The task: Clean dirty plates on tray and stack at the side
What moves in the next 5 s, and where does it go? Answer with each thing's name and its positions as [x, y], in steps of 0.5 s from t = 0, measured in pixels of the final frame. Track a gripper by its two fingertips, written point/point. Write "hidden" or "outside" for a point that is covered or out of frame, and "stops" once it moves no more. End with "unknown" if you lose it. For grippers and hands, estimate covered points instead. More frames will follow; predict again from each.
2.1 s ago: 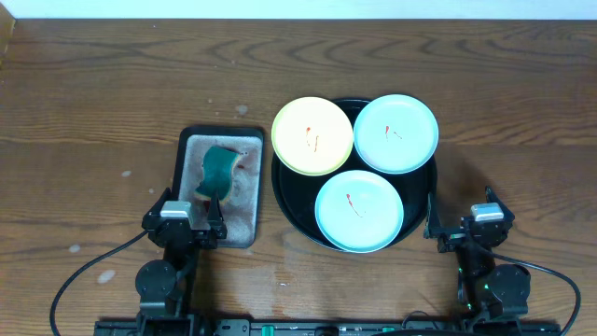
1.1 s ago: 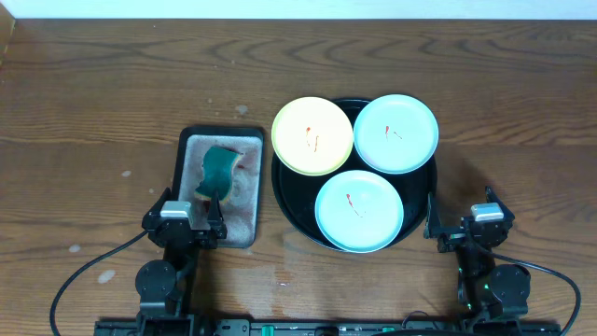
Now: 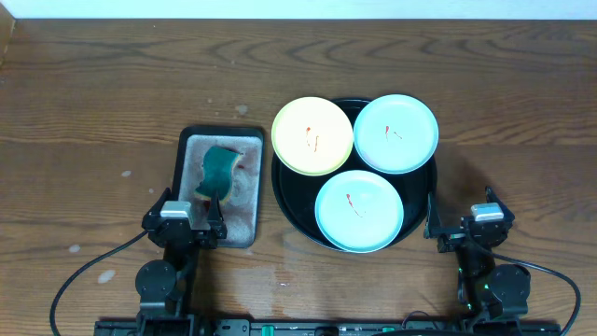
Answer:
robot's left gripper: [172, 190]/[215, 191] [172, 190]/[215, 191] [176, 201]/[218, 199] [174, 196]/[216, 192] [174, 203]/[217, 198] [177, 180]/[220, 176] [188, 170]/[228, 169] [199, 175]/[233, 177] [205, 172]/[232, 175] [207, 174]/[230, 176] [217, 180]/[220, 180]
robot's right gripper: [431, 194]/[484, 188] [432, 193]/[484, 187] [432, 192]/[484, 187] [426, 188]/[476, 182] [408, 180]/[452, 172] [396, 188]/[435, 178] [382, 203]/[416, 194] stops

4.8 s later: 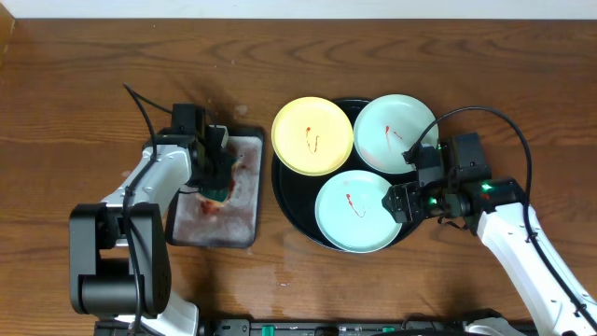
green and yellow sponge: [218, 175] [217, 175] [220, 173] [231, 184] [240, 187] [248, 179] [255, 171] [254, 146] [240, 122] [235, 120] [243, 138]
robot's left gripper: [216, 178]/[222, 179] [217, 178]/[219, 178] [213, 169]/[216, 169] [228, 187]/[231, 187] [241, 192]/[244, 191] [254, 182]/[257, 181] [254, 174]/[257, 174] [254, 147]/[257, 147] [236, 121]/[240, 121] [226, 114]/[229, 115] [231, 129]/[234, 130]

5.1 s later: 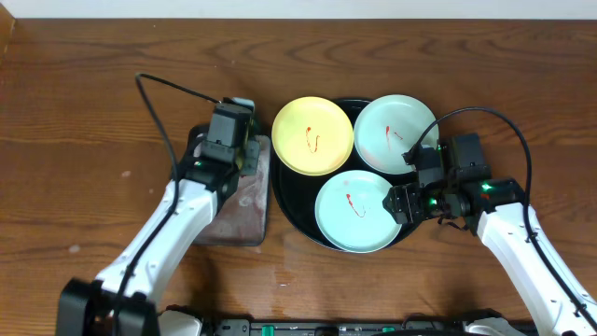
green and yellow sponge: [245, 143] [263, 141] [323, 171] [362, 190] [374, 195] [370, 195] [363, 198] [367, 195] [364, 185] [356, 171] [362, 167]
robot's left gripper: [235, 142]/[238, 143] [263, 140]/[265, 141] [329, 177]/[332, 177] [363, 200]/[366, 199] [375, 196]/[378, 195] [368, 198]/[371, 197] [347, 198]/[350, 197] [359, 191]/[362, 192] [363, 189]/[366, 190] [349, 171]/[352, 172] [362, 173]/[365, 174]
robot's right gripper: [385, 204]/[416, 197] [385, 205]/[416, 198] [391, 207]/[419, 203] [395, 214]/[405, 214] [401, 215]/[401, 215] stops

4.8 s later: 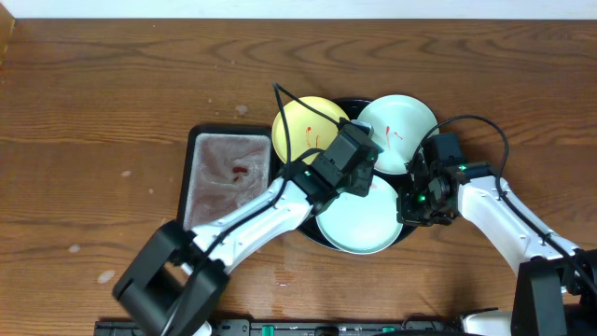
green and yellow sponge: [361, 166] [364, 167] [366, 173] [368, 187] [313, 171] [248, 166] [226, 173] [229, 182] [230, 186] stops
light blue plate: [359, 213] [359, 213] [359, 213] [359, 213] [357, 213] [353, 216] [357, 212] [371, 193] [381, 175] [373, 163] [365, 149]
robot's left gripper: [361, 165]/[364, 166] [353, 177]/[356, 178] [376, 177]/[379, 178] [362, 185]/[365, 185] [313, 170]/[316, 170] [232, 161]/[235, 161] [225, 173]/[228, 172] [227, 182]/[232, 182] [220, 182]/[240, 181] stops
robot's right gripper: [401, 216]/[401, 216] [401, 217]/[401, 217] [402, 217]/[402, 217] [402, 217]/[402, 217] [397, 216]/[405, 217] [391, 215]/[391, 215] [395, 206]/[395, 206] [414, 172]/[414, 172] [419, 160]/[419, 160] [398, 144]/[398, 144] [384, 130]/[384, 130]

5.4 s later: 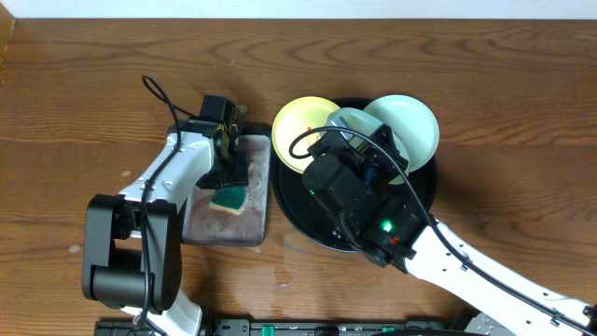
light blue plate: [368, 147] [378, 143] [419, 139] [474, 156] [486, 178] [486, 186] stops
light blue plate: [396, 133] [396, 133] [396, 133] [396, 133] [396, 133] [396, 133] [396, 133] [396, 133] [396, 137] [393, 157] [382, 189]
robot's right gripper: [384, 129]/[384, 129] [399, 127]/[399, 127] [456, 135]/[456, 135] [516, 184]/[516, 184] [517, 214]/[517, 214] [505, 199]/[519, 220] [476, 151]/[500, 162] [430, 140]/[452, 141] [433, 148]/[435, 149] [443, 150]/[443, 150] [420, 196]/[420, 196]

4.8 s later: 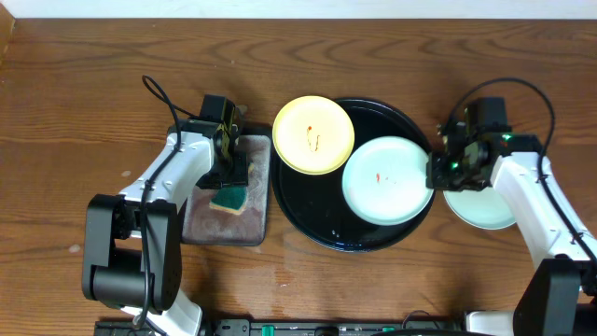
green and yellow sponge: [231, 188] [231, 188] [227, 180] [223, 171] [219, 163] [220, 155] [205, 148] [196, 151] [206, 157] [216, 163] [227, 169]
light blue plate: [387, 180] [374, 203] stops
robot's left gripper: [220, 182]/[241, 181] [218, 186]/[242, 185] [231, 191]/[234, 191] [225, 173]/[227, 172] [221, 165]/[223, 164] [221, 156]/[223, 155] [209, 151]/[211, 151] [199, 152]/[201, 151] [206, 156]/[208, 154] [208, 156]/[209, 154] [226, 171]/[228, 170]
robot's right gripper: [429, 180]/[429, 180] [414, 202]/[414, 202] stops

